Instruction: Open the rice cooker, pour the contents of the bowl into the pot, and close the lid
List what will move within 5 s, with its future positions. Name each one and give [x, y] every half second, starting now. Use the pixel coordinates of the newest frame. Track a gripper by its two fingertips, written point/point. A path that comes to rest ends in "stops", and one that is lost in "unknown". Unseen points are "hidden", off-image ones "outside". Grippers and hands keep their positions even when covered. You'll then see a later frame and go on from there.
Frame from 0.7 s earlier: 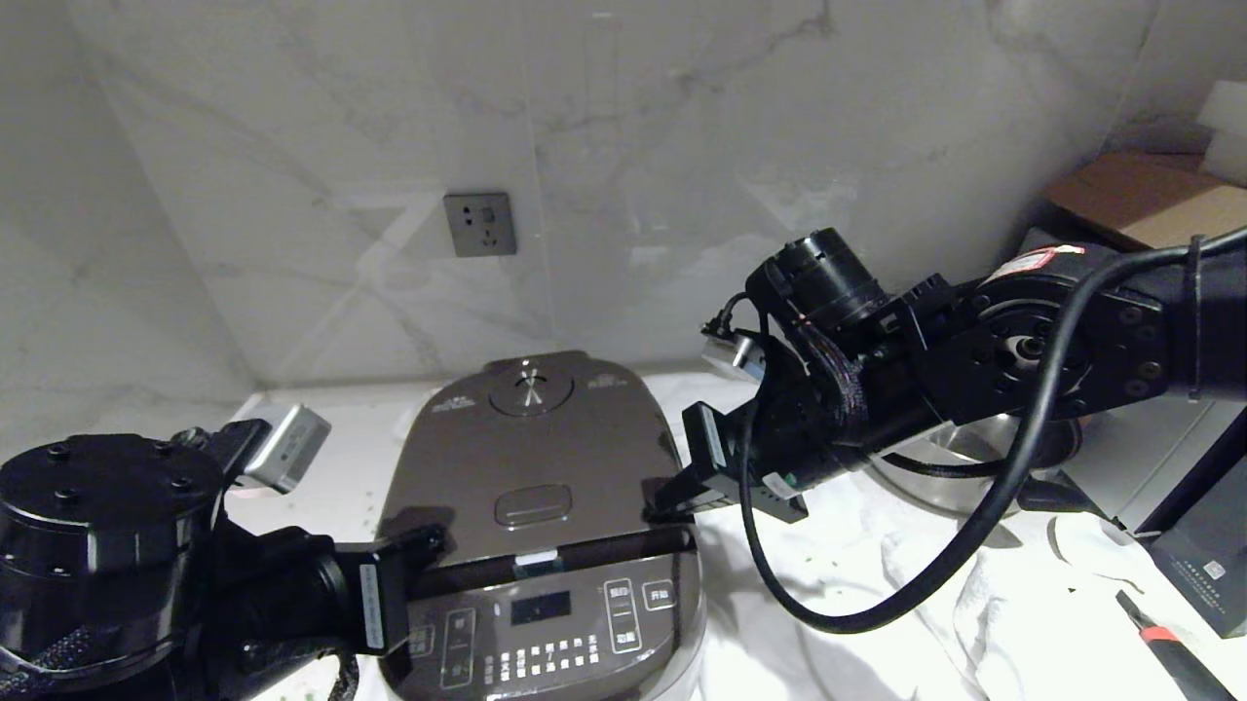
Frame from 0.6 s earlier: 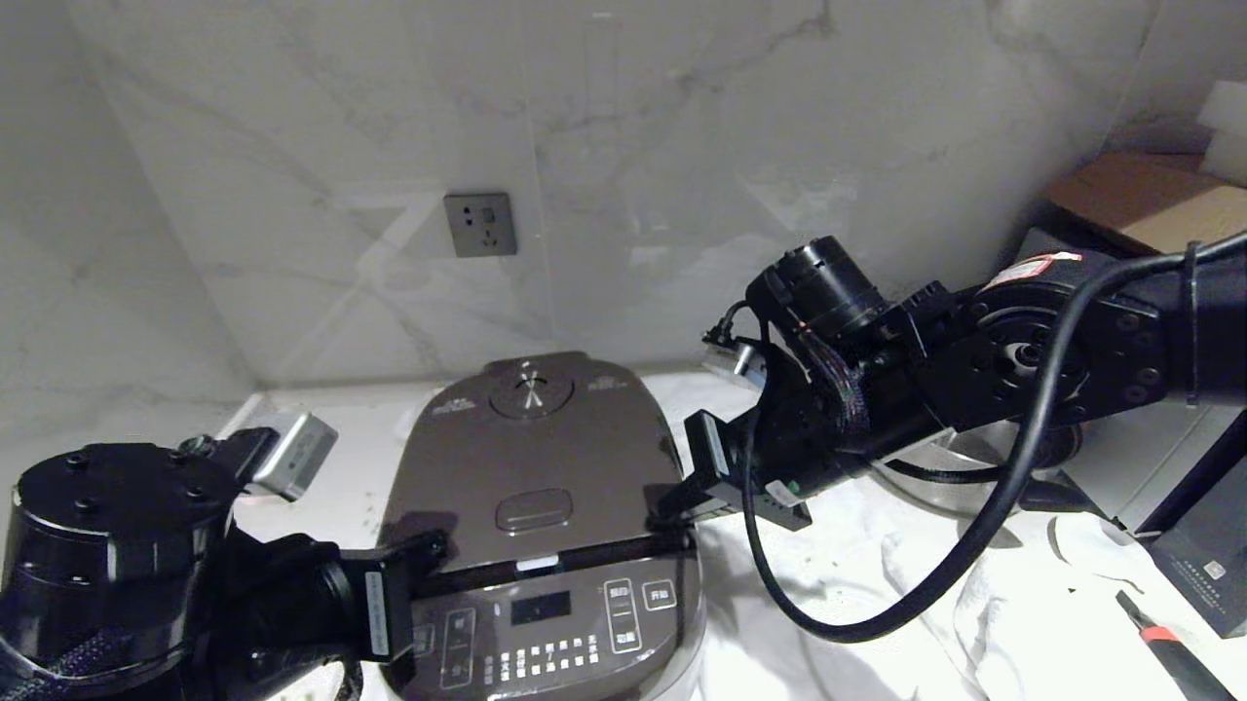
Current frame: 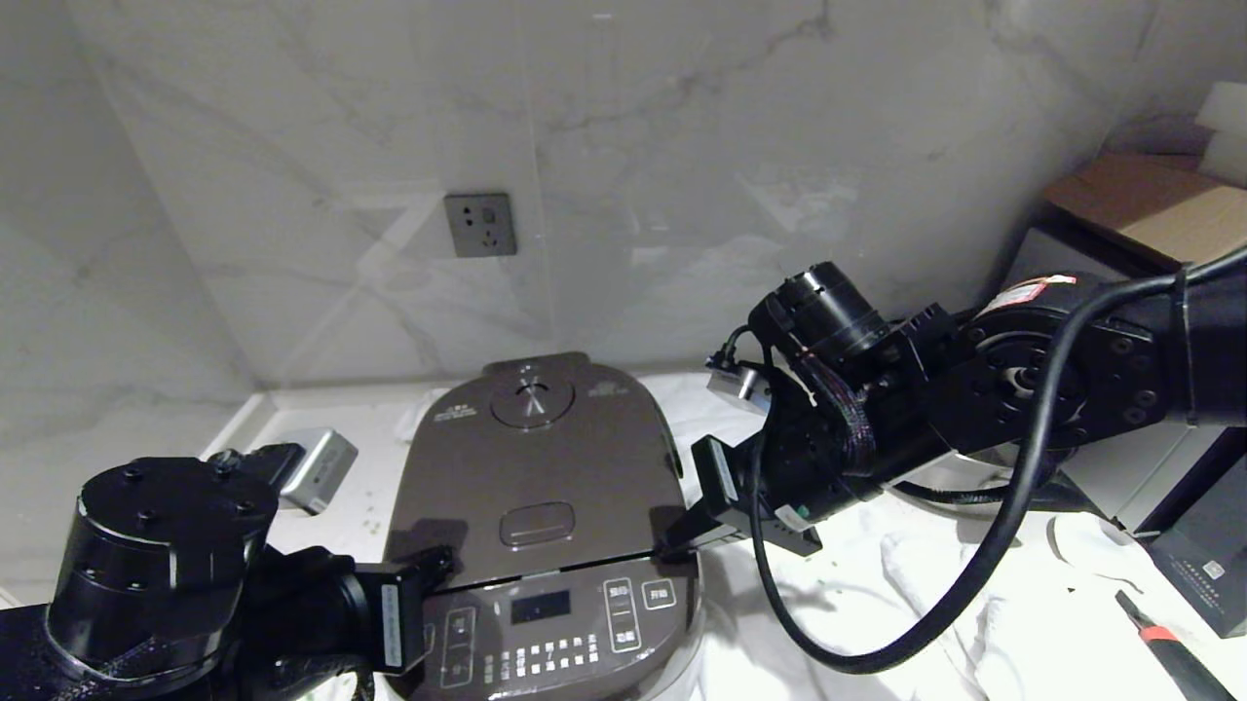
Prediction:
robot's left gripper: [441, 568]/[445, 568] [448, 564]/[452, 565] [450, 570]/[454, 570] [458, 572]/[462, 572] [422, 476]/[426, 476] [226, 474]/[230, 474] outside outside outside outside outside
robot's right gripper: [660, 553]/[661, 553] [661, 554]/[663, 554] [661, 555]/[663, 556] [662, 551]/[663, 552] [663, 472]/[665, 472] [704, 450]/[705, 451] [731, 445]/[733, 445] [732, 461]/[733, 462] [719, 491]/[720, 492] [683, 561]/[684, 561] [653, 608]/[655, 608]

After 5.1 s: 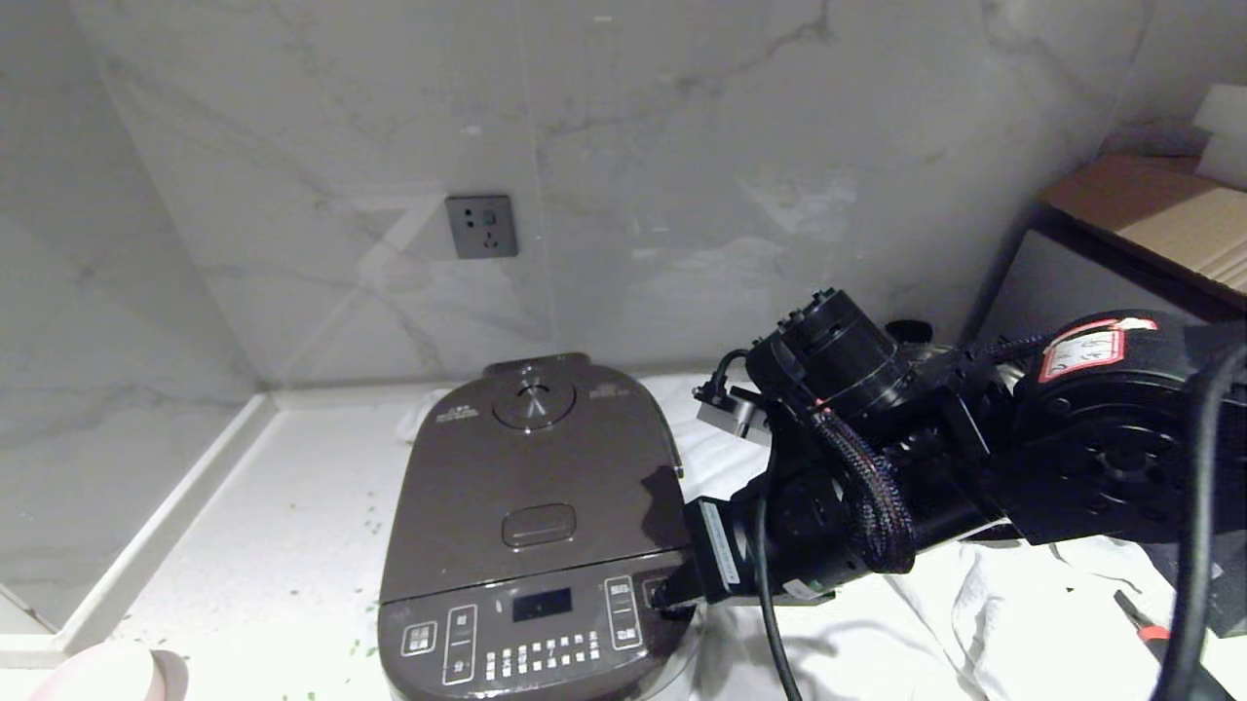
robot's right gripper: [656, 606]/[657, 606] [670, 586]/[672, 586] [639, 567]/[641, 567] [637, 581]/[639, 581] [642, 604]/[644, 605] [650, 559]/[651, 559] [729, 418]/[731, 418] [1034, 346]/[1035, 347] outside outside outside

